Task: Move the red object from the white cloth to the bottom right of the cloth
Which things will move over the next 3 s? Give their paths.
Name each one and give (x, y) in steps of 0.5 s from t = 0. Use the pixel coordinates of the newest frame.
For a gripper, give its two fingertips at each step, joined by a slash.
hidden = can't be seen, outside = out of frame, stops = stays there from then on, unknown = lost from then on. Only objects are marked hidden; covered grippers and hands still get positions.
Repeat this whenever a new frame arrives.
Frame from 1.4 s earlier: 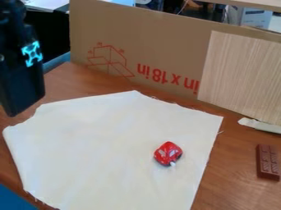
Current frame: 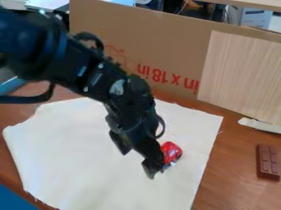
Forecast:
red toy car: (168, 154) (168, 154) (168, 154) (167, 154) (162, 155) (163, 150) (203, 171)
black robot gripper: (124, 154)/(152, 178) (136, 142)/(163, 164) (149, 148)/(177, 168) (153, 149)/(178, 169) (153, 154)/(171, 167) (154, 150)/(174, 162) (191, 171)/(215, 186)

